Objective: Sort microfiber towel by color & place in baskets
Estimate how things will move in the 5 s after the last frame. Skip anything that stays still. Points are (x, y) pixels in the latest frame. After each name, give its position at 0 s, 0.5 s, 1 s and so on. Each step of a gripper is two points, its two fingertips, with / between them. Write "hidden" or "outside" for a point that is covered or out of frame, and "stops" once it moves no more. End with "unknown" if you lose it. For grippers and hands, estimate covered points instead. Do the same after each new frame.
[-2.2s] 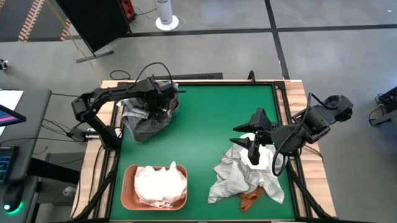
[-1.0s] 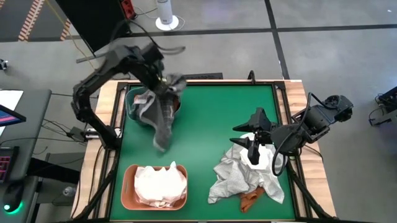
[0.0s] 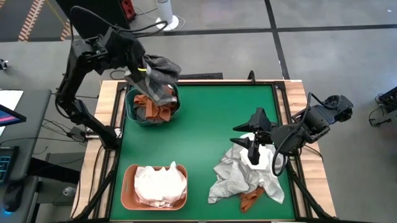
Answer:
dark gray checked towel: (156, 77) (155, 86) (154, 95) (153, 104) (154, 106) (154, 107) (155, 107) stops
robot's left gripper: (141, 57)/(141, 57) (146, 66)/(146, 66) (147, 81)/(147, 81) (160, 101)/(160, 101) (165, 113)/(165, 113) (166, 111)/(168, 112) (165, 99)/(172, 103) (157, 90)/(164, 95) (160, 107)/(166, 110) (158, 90)/(164, 93) (150, 94)/(157, 96)

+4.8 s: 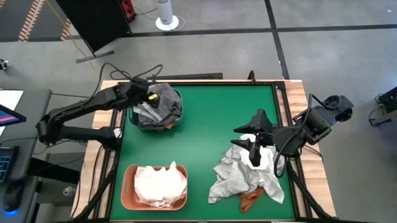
robot's left gripper: (149, 90)/(156, 93) (156, 107)/(162, 108) (157, 102)/(163, 104) (156, 88)/(162, 91) (172, 98)/(178, 101) (174, 101)/(180, 104) (163, 90)/(169, 94) (170, 104)/(176, 109) (180, 116)/(186, 121) (179, 113)/(185, 118) (179, 112)/(184, 117)
robot's right gripper: (232, 141)/(234, 131) (230, 138)/(234, 128) (231, 139)/(234, 129) (231, 139)/(234, 129) (231, 137)/(235, 127) (232, 136)/(236, 127) (234, 137)/(238, 128) (246, 169)/(246, 160) (245, 184)/(242, 175) (243, 187)/(240, 181) (241, 175)/(240, 175)

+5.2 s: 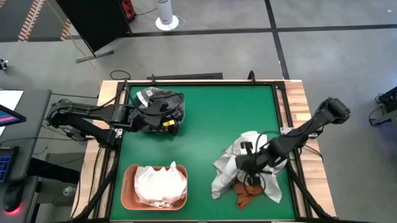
light gray ribbed towel: (233, 173) (232, 144) (228, 141) (223, 141) (217, 141) (215, 140) (215, 141) (192, 162) (159, 185) (146, 185) (149, 177)
robot's left gripper: (177, 111)/(183, 116) (190, 121)/(194, 128) (199, 126)/(202, 134) (202, 125)/(205, 133) (203, 128)/(207, 141) (208, 130)/(212, 142) (217, 135)/(219, 142) (192, 165)/(192, 165) (150, 187)/(150, 187) (115, 199)/(115, 199) (150, 177)/(150, 178)
robot's right gripper: (239, 168)/(239, 168) (236, 140)/(236, 140) (230, 134)/(231, 134) (228, 132)/(228, 132) (217, 139)/(217, 138) (213, 130)/(213, 130) (211, 143)/(211, 140) (230, 147)/(229, 137) (231, 143)/(232, 135) (229, 143)/(230, 135) (227, 137)/(229, 130)

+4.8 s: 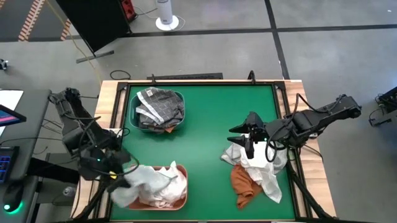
light gray ribbed towel: (139, 184) (159, 176) (165, 177) (163, 179) (161, 180) (160, 190) (161, 195) (161, 190) (159, 176) (164, 181) (167, 177)
orange basket: (154, 188) (154, 188) (154, 188) (154, 188) (154, 188) (155, 198) (156, 205) (156, 198) (156, 182) (159, 185) (161, 182)
robot's left gripper: (128, 188)/(128, 188) (167, 183)/(167, 183) (168, 185)/(168, 186) (164, 185)/(168, 192) (163, 161)/(168, 170) (162, 176)/(167, 183) (167, 180)/(169, 188) (162, 195)/(162, 202) (157, 168)/(157, 172) (159, 174)/(160, 177) (167, 169)/(169, 171)

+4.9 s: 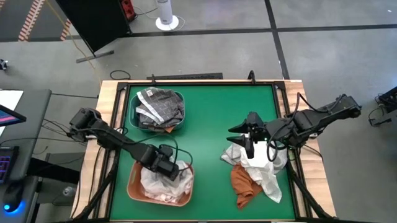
white towel: (261, 167) (261, 167) (261, 167) (261, 167) (261, 167) (258, 171) (247, 162) (233, 148) (223, 147) (219, 152) (219, 153)
robot's left gripper: (165, 167)/(167, 169) (172, 172)/(175, 172) (165, 173)/(168, 175) (160, 181)/(165, 185) (179, 131)/(183, 133) (185, 133)/(189, 136) (191, 133)/(194, 138) (207, 137)/(209, 145) (216, 136)/(219, 145) (217, 130)/(220, 138) (219, 133)/(219, 133)
robot's right gripper: (227, 139)/(229, 131) (227, 139)/(229, 132) (227, 139)/(229, 132) (244, 162)/(244, 153) (257, 169)/(258, 157) (252, 170)/(253, 166) (241, 156)/(242, 155) (230, 137)/(231, 136) (218, 140)/(218, 139) (215, 148)/(215, 146) (216, 155)/(216, 147)

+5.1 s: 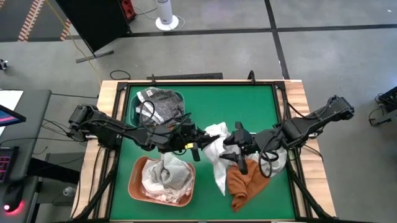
light gray ribbed towel: (169, 173) (169, 173) (169, 173) (169, 173) (169, 173) (171, 175) (172, 177) (174, 180) (171, 178) (168, 174) (167, 173)
white towel: (219, 153) (167, 177) (154, 175) (166, 164) (160, 170) (160, 174) (162, 177) (164, 179) (162, 178) (157, 176) (157, 176)
robot's left gripper: (219, 133)/(219, 134) (176, 172)/(176, 173) (158, 183)/(158, 184) (175, 166)/(175, 167) (159, 182)/(159, 183) (153, 182)/(152, 183) (164, 182)/(163, 182) (166, 187)/(164, 188) (167, 184)/(164, 187) (163, 185)/(160, 192) (167, 174)/(164, 183)
robot's right gripper: (218, 157)/(218, 146) (245, 150)/(245, 138) (241, 144)/(243, 132) (239, 143)/(241, 131) stops

